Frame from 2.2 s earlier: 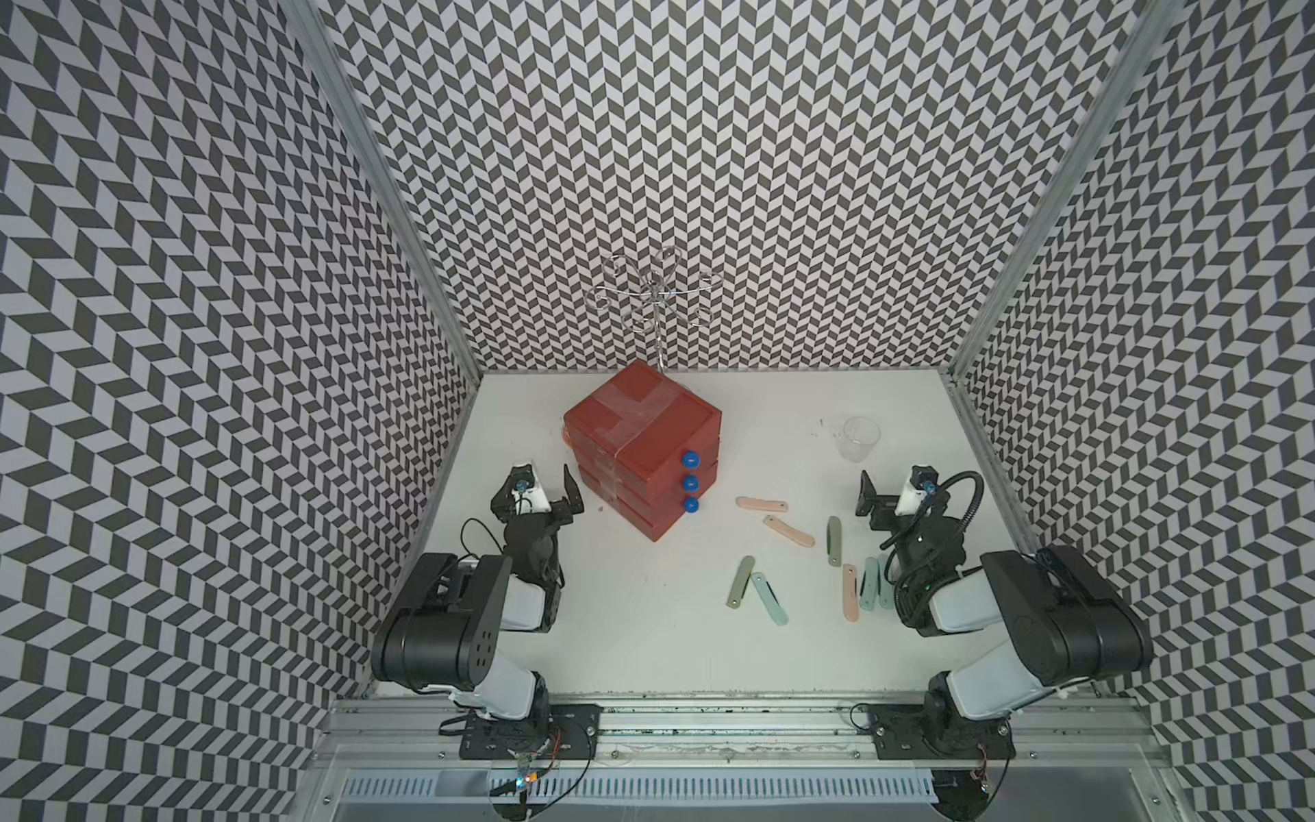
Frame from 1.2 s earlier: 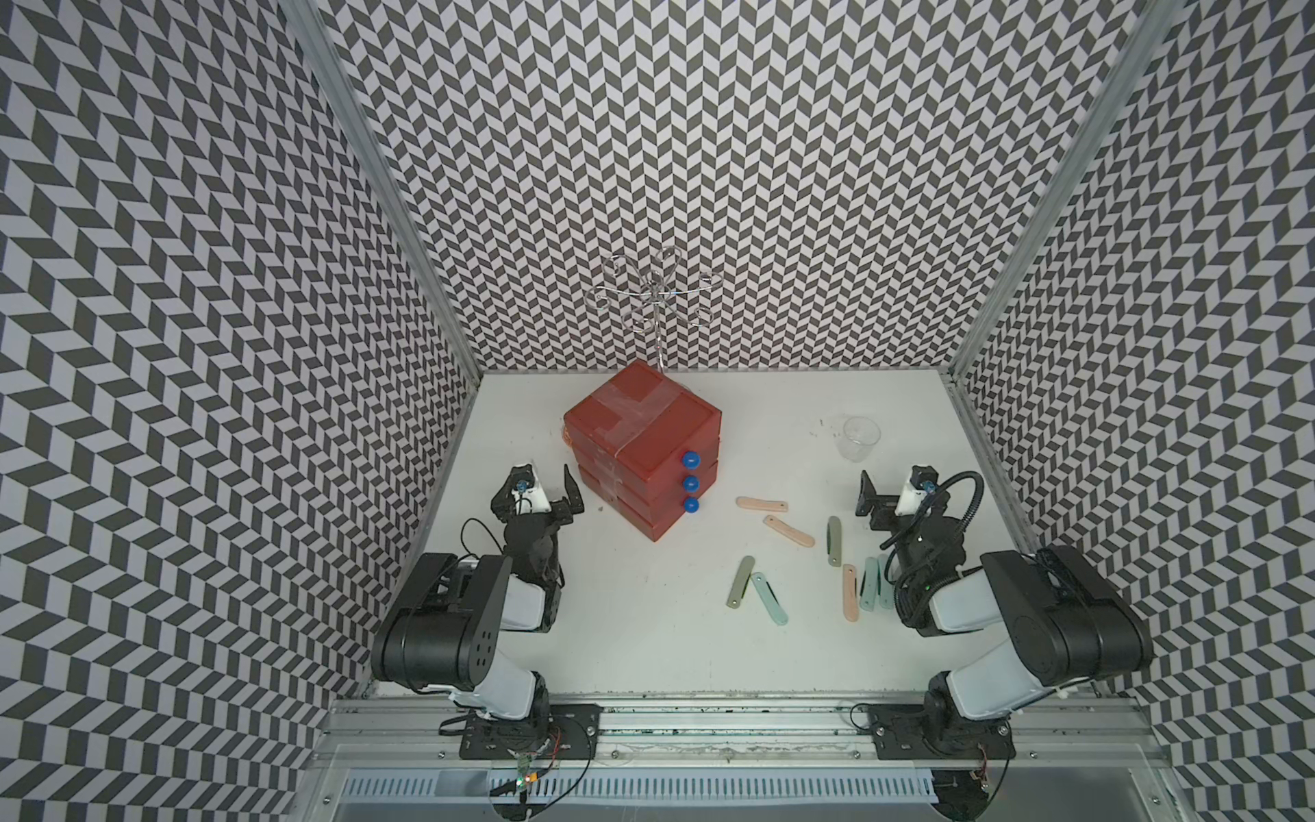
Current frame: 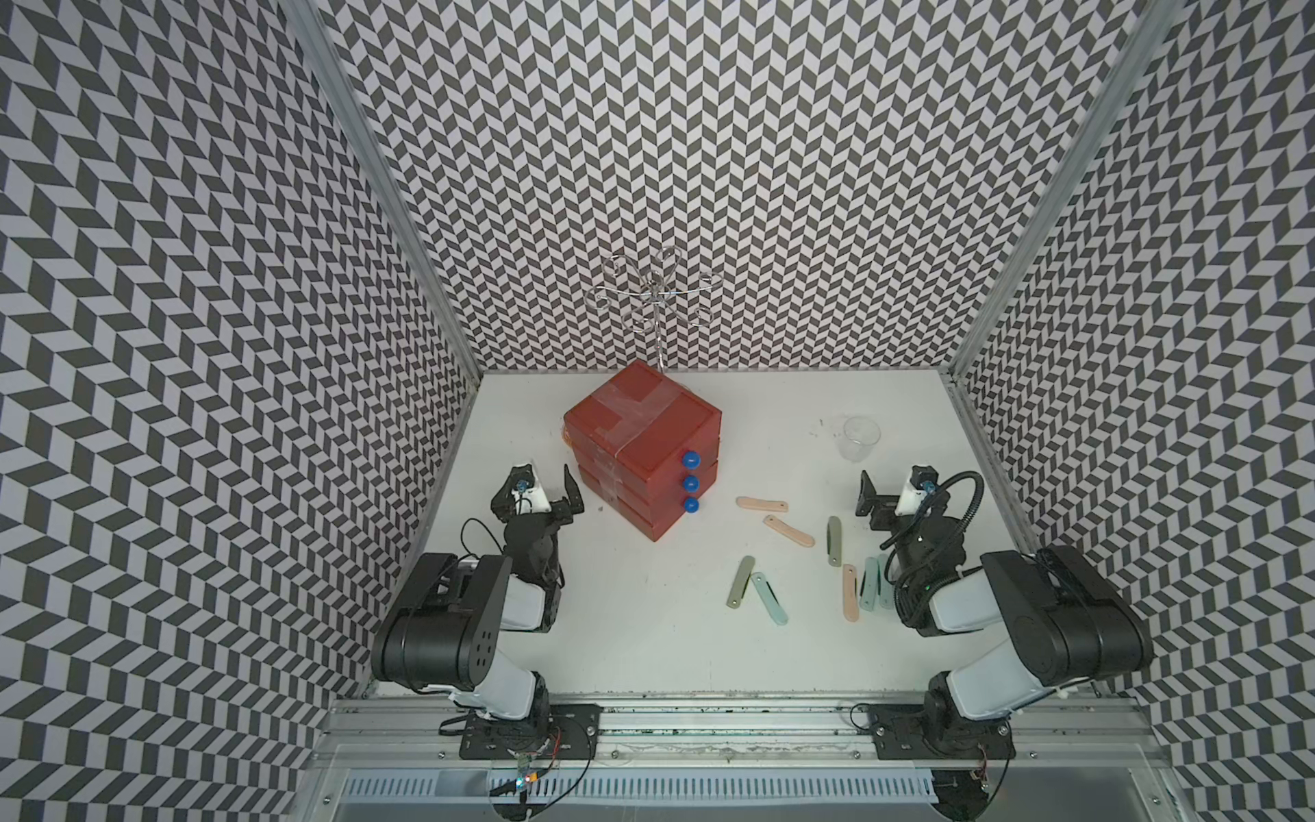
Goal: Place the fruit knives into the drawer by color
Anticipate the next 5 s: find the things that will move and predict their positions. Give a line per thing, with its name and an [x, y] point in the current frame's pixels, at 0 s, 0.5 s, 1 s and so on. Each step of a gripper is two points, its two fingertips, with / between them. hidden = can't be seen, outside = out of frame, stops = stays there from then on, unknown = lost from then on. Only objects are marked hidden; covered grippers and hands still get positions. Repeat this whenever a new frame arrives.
left gripper: [512, 471]/[567, 464] [515, 461]/[575, 449] [500, 426]/[550, 406] [590, 375]/[621, 361] [634, 398]/[647, 377] [650, 413]/[655, 388] stops
right gripper: [863, 471]/[916, 471] [865, 461]/[918, 463] [888, 420]/[932, 432] [846, 434]/[878, 435] [798, 431]/[821, 427] [760, 430]/[778, 423] [729, 432]/[744, 423] [699, 434]/[709, 423] [705, 441]/[715, 429] [706, 450]/[716, 438] [698, 459]/[708, 447]

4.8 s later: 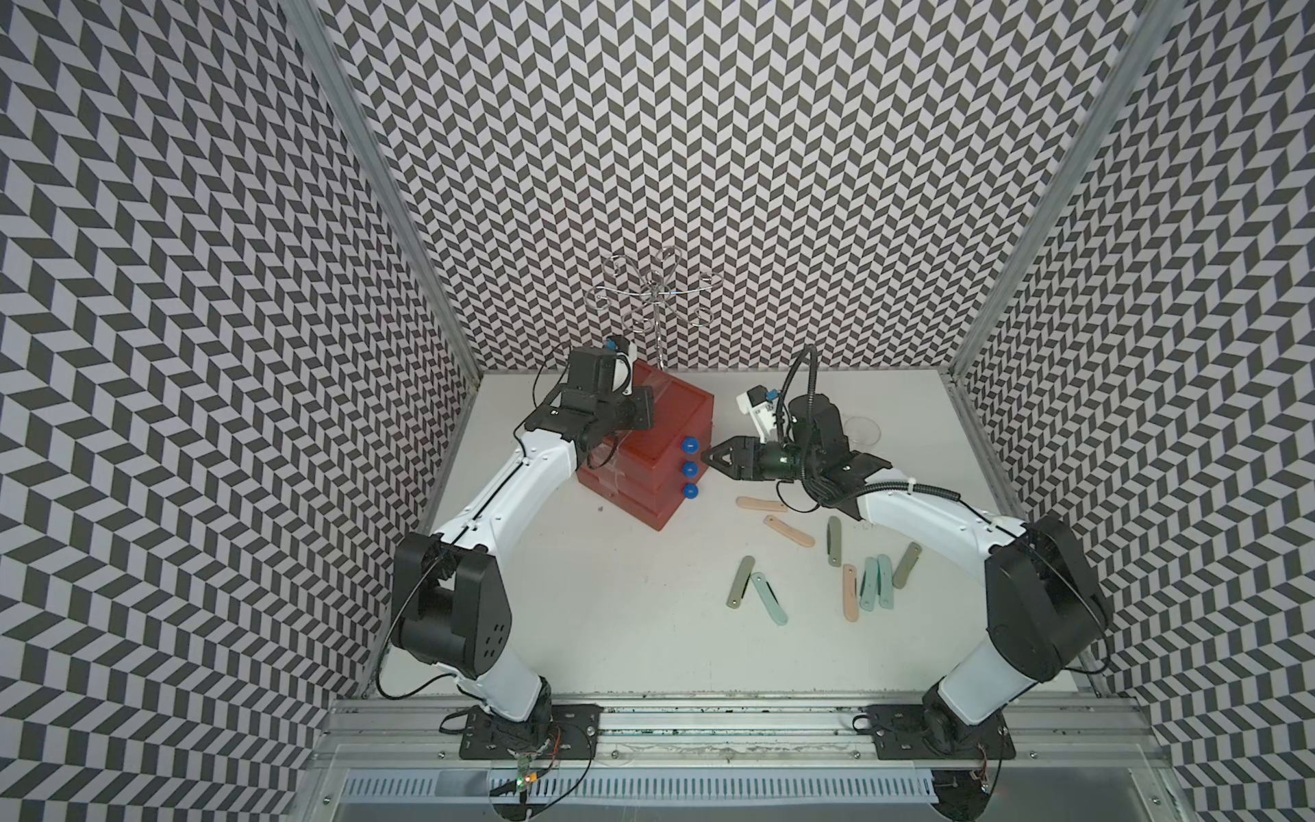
red drawer with blue knob: [653, 425] [653, 425] [653, 425] [653, 425] [653, 425] [659, 428] [677, 436] [693, 445] stops
right gripper: [701, 458]/[711, 446] [692, 460]/[703, 448] [688, 456]/[698, 442] [686, 451]/[695, 438] [685, 450]/[693, 438] [691, 453]/[699, 440] [710, 461]/[718, 449] [730, 469]/[738, 457] [737, 470]/[745, 458] [781, 487]/[790, 475] [844, 511]/[854, 500]

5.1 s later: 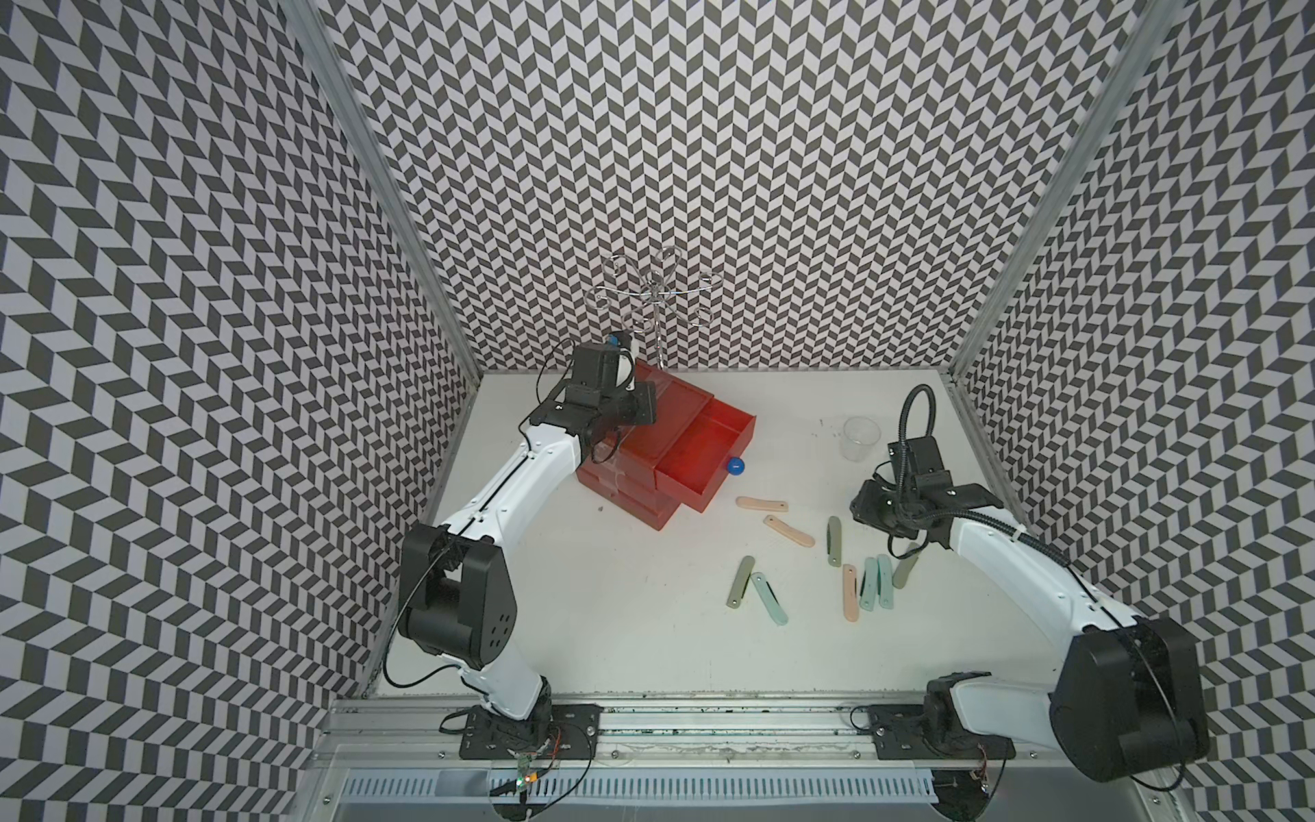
olive green fruit knife: [906, 563] [906, 563] [906, 563] [908, 567] [906, 564] [904, 561] [892, 548] [858, 506] [798, 433] [730, 418] [705, 428]
right gripper: [853, 514]/[863, 503] [871, 533]/[888, 532] [890, 553]/[913, 561] [894, 557]/[920, 567] [897, 557]/[917, 565] [896, 555]/[912, 563] [884, 543]/[900, 550] [851, 503]/[866, 506] [790, 433]/[804, 431] [722, 418]/[736, 415] [697, 428]/[711, 424]

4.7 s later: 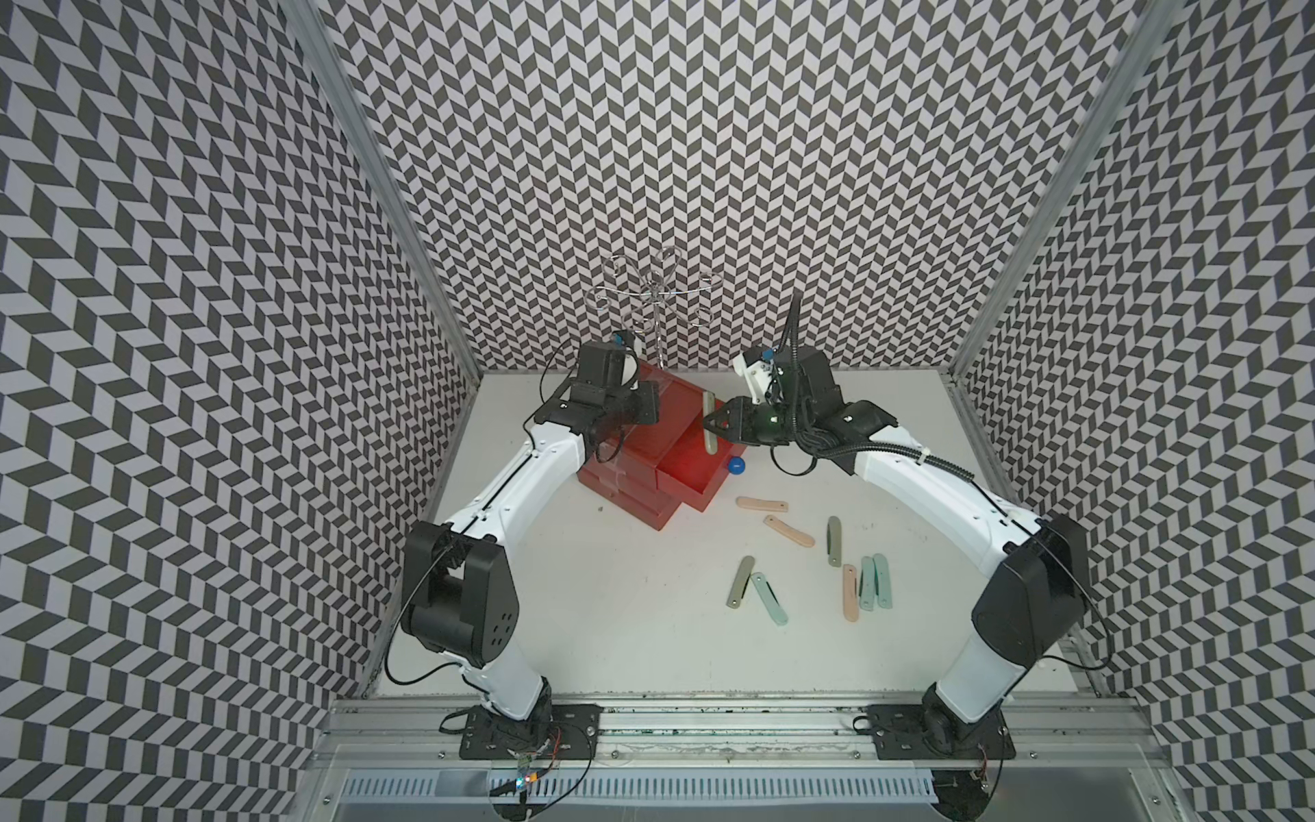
olive green fruit knife: [711, 423] [702, 430] [700, 438] [701, 445] [701, 446] [696, 463] stops
right gripper: [703, 423]/[717, 419] [694, 430]/[709, 426] [693, 438]/[707, 434] [694, 445]/[709, 441] [694, 446]/[709, 442] [693, 440]/[713, 433] [712, 435]/[733, 426] [780, 470]/[800, 464] [819, 512]/[842, 511] [821, 534]/[846, 536] [822, 538]/[845, 540]

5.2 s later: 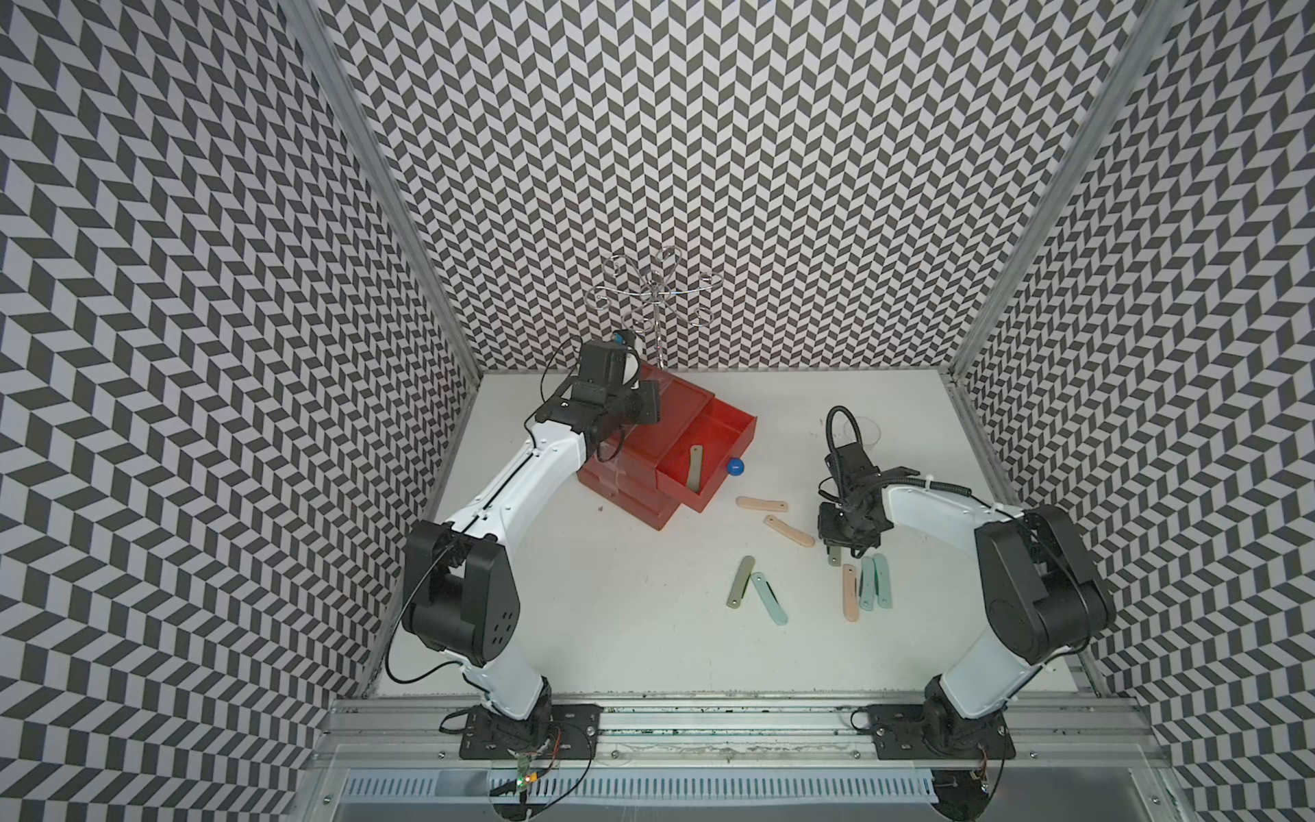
olive green fruit knife: [834, 540] [834, 540] [834, 540] [834, 540] [832, 535] [826, 520] [815, 493] [782, 447] [737, 416] [710, 421] [709, 432]
right gripper: [822, 538]/[844, 540] [825, 537]/[843, 539] [826, 536]/[842, 536] [826, 536]/[842, 536] [824, 531]/[840, 531] [817, 516]/[834, 516] [808, 490]/[823, 490] [774, 445]/[791, 443] [729, 414]/[744, 411] [703, 419]/[717, 415] [703, 430]/[717, 426]

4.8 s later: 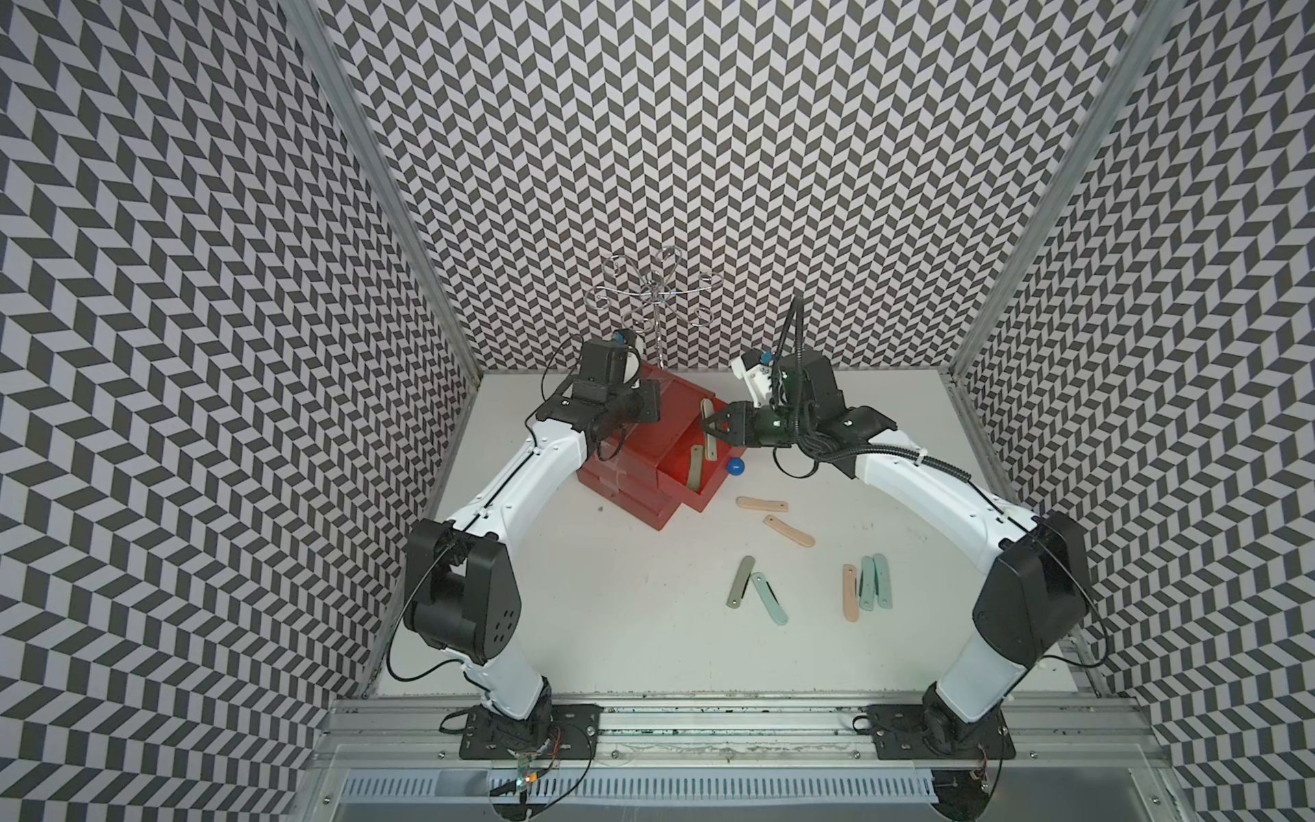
olive green fruit knife: [709, 429] [709, 436] [708, 437] [710, 441] [722, 456] stops
right gripper: [703, 427]/[717, 423] [703, 434]/[717, 429] [702, 434]/[717, 429] [700, 433]/[718, 428] [699, 417]/[720, 409] [746, 420]/[765, 411] [761, 517]/[783, 514] [744, 563]/[769, 566] [727, 582]/[754, 586] stops

